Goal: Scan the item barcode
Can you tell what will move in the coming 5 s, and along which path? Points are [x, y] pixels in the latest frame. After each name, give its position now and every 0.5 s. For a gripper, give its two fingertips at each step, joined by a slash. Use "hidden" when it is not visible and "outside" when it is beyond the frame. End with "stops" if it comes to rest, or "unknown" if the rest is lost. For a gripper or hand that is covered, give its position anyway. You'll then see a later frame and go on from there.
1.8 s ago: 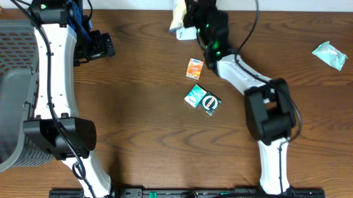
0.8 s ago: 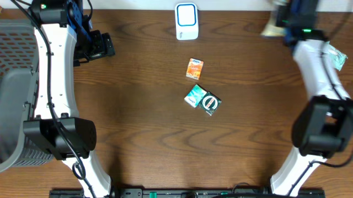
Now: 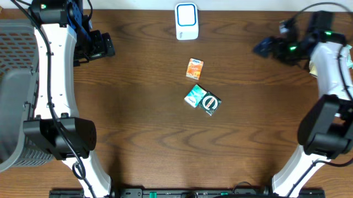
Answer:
orange tissue pack: [195, 69] [195, 69] hidden hidden [219, 79] [219, 78] [218, 74] [220, 80] [226, 81] stops
robot's right gripper: [251, 52]/[268, 58] [197, 60]/[217, 64] [184, 60]/[193, 61] [200, 74]/[208, 74] [212, 72]/[223, 71] [216, 77]/[217, 77] [216, 72]/[216, 72] [226, 79]/[226, 79] [237, 79]/[243, 82] [226, 79]/[233, 80] [225, 81]/[232, 83]

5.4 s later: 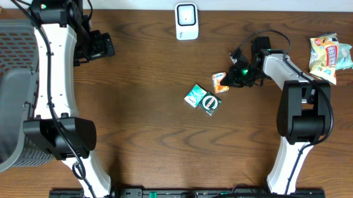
orange tissue pack: [221, 83] [219, 59] [197, 45] [204, 39] [203, 38] [197, 37] [190, 28] hidden hidden hidden hidden
robot's right gripper: [222, 83]/[222, 83] [219, 61]/[219, 61] [199, 45]/[199, 45] [203, 40]/[203, 40] [205, 40]/[205, 40] [196, 39]/[196, 39] [194, 31]/[194, 31] [194, 3]/[194, 3] [189, 9]/[189, 9] [191, 13]/[191, 13] [248, 2]/[248, 2]

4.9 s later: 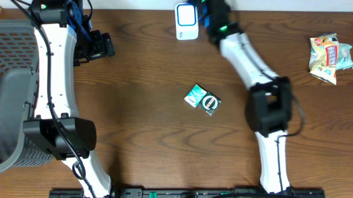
orange tissue pack: hidden [305, 47] [301, 54] hidden hidden [301, 54] stops
teal tissue pack: [195, 96] [195, 96] [195, 96] [195, 96] [193, 90] [191, 83] [190, 80] [191, 80] [193, 80] [194, 81] [195, 82]
robot's right gripper: [224, 3]/[224, 3] [307, 41]/[315, 40] [275, 47]/[295, 50] [215, 62]/[229, 65] [192, 99]/[201, 97] [189, 88]/[198, 86] [191, 83]/[200, 82] [195, 78]/[203, 78] [181, 78]/[190, 76] [193, 81]/[193, 81] [190, 72]/[190, 72]

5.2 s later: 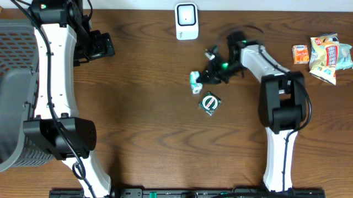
teal tissue pack: [196, 83] [198, 82] [198, 82] [197, 76] [206, 60] [208, 47] [201, 40] hidden hidden hidden hidden
robot's right gripper: [199, 81]/[199, 81] [218, 74]/[225, 78] [199, 77]/[206, 78] [198, 82]/[198, 82] [214, 57]/[214, 57] [215, 45]/[215, 45] [205, 39]/[205, 39] [194, 62]/[194, 62] [193, 1]/[193, 1] [192, 13]/[192, 13] [269, 9]/[269, 9]

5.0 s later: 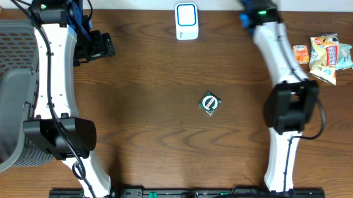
dark green box with round white logo: [210, 103] [210, 103] [210, 103] [210, 103] [211, 100] [212, 97] [210, 88] [206, 76] [207, 76] [210, 77] [215, 79]
robot's right gripper: [269, 9]/[269, 9] [288, 42]/[316, 41] [235, 61]/[252, 67] [202, 106]/[225, 100] [211, 111]/[211, 111] [212, 117]/[212, 117] [211, 76]/[222, 73] [191, 73]/[203, 70] [191, 66]/[191, 66] [203, 87]/[203, 87] [195, 55]/[195, 55]

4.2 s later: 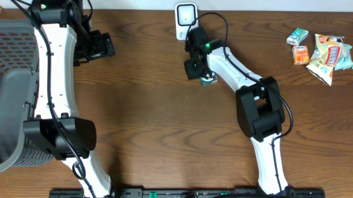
dark green box with round white logo: [207, 76] [212, 78] [217, 80] [222, 81] [226, 82] [230, 83] [242, 92] [242, 92] [242, 92] [230, 92] [218, 92]
robot's right gripper: [193, 74]/[193, 74] [198, 65]/[198, 65] [197, 68]/[197, 68] [225, 86]/[225, 86] [218, 59]/[221, 59] [216, 73]/[216, 73] [237, 93]/[237, 93] [234, 77]/[260, 75] [227, 89]/[249, 92] [212, 90]/[225, 87] [208, 89]/[227, 82]

